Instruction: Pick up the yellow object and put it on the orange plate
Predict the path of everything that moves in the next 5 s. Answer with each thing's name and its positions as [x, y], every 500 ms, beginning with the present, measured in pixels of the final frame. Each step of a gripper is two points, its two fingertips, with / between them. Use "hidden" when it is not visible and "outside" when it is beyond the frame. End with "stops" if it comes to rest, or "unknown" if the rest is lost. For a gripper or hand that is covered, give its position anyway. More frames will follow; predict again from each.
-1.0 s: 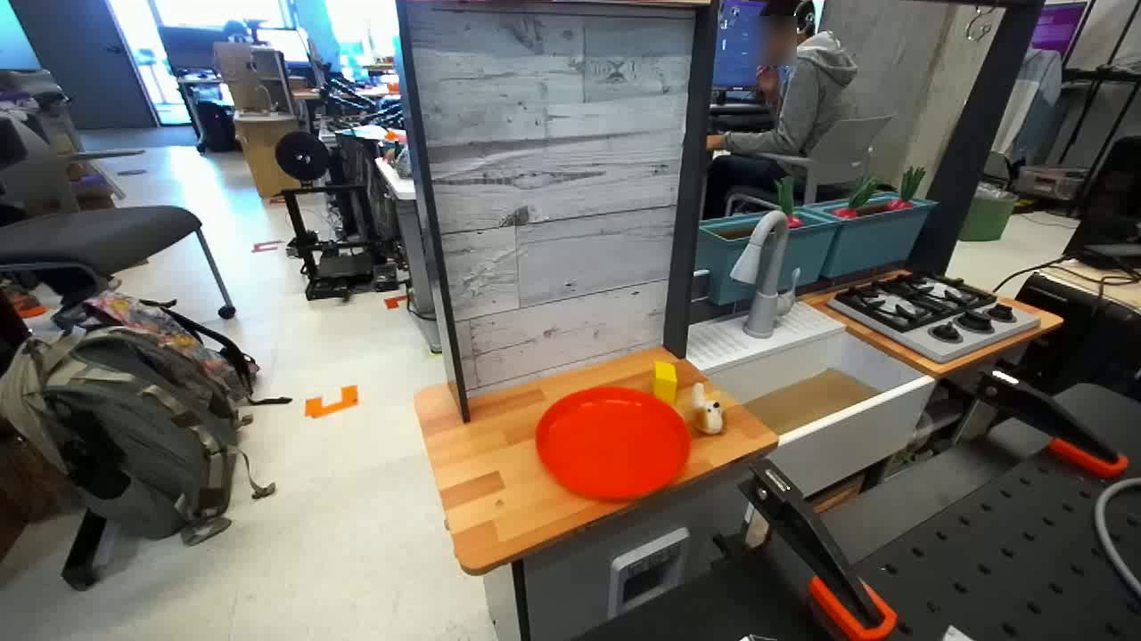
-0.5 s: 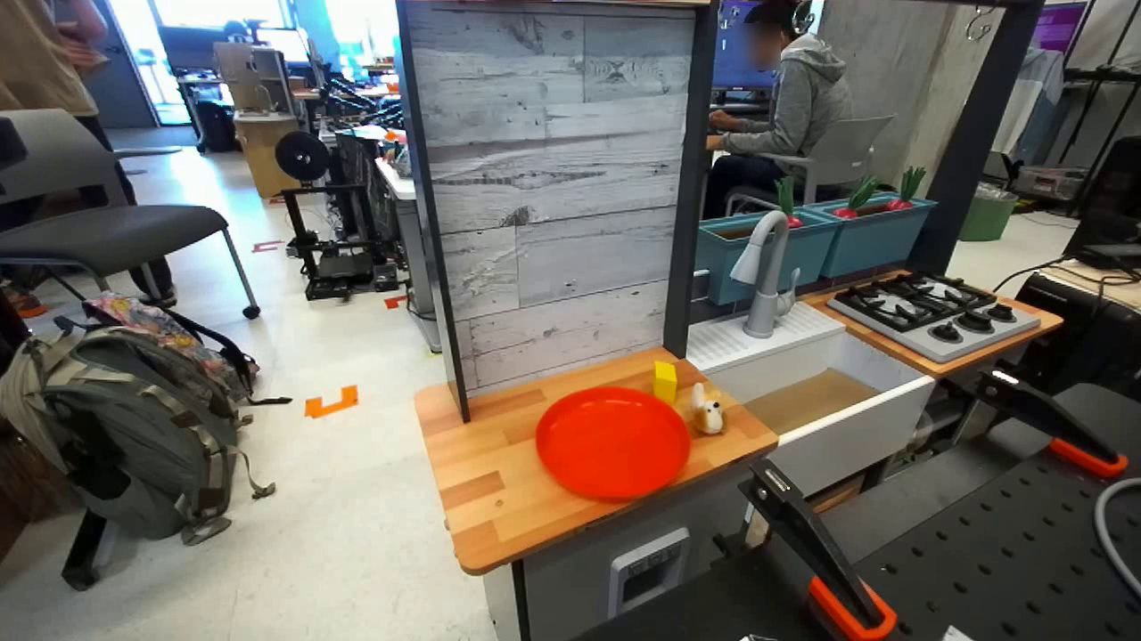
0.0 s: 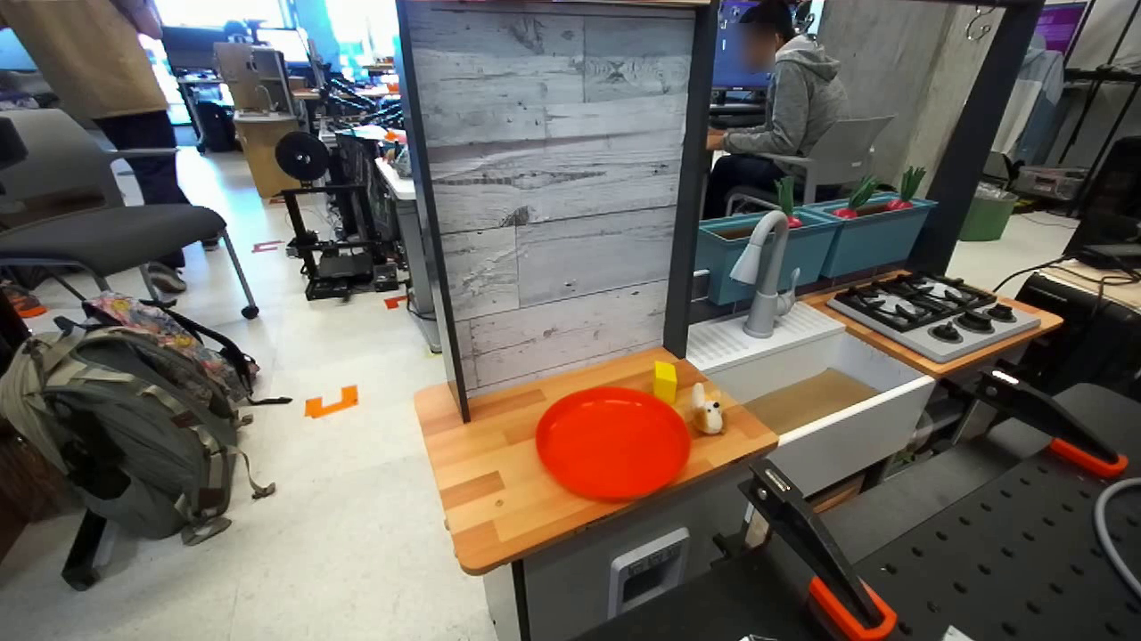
gripper: outside outside outside [822, 55]/[725, 41] [772, 205]/[691, 196] [760, 245]/[685, 238] [756, 282]/[684, 273] [739, 332]/[671, 324] [713, 364]/[649, 355] [685, 381]/[641, 374] [669, 375]/[650, 372]

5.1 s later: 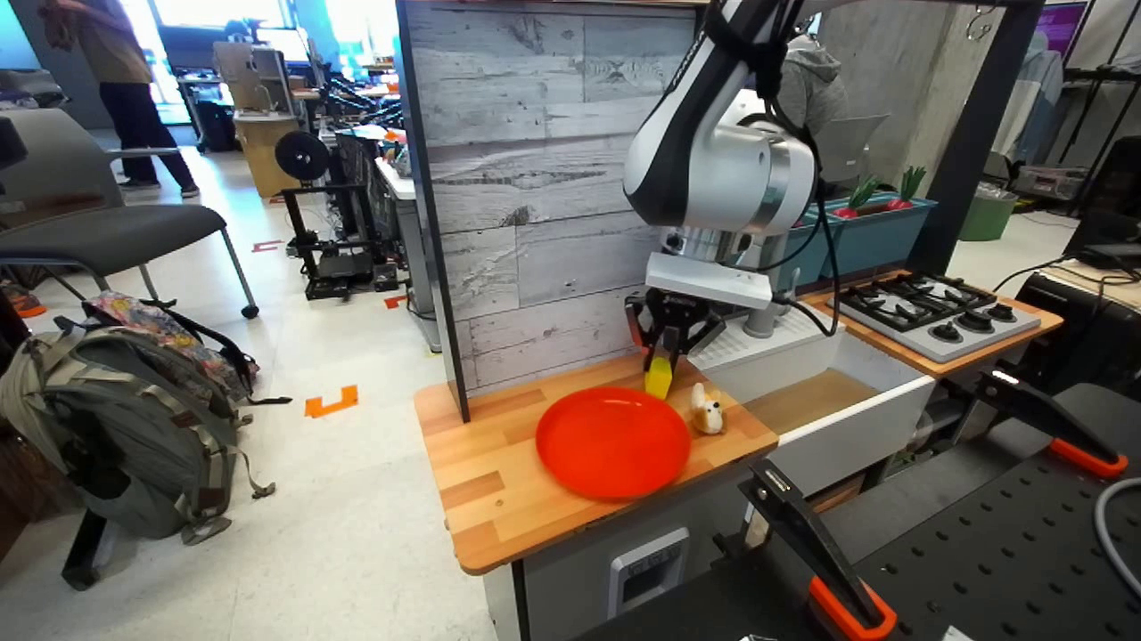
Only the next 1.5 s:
yellow block: [660, 377] [647, 366] [636, 383] [632, 425]
gripper: [668, 374]/[648, 370] [656, 358]/[635, 356] [645, 378]/[623, 376] [641, 429]/[618, 430]

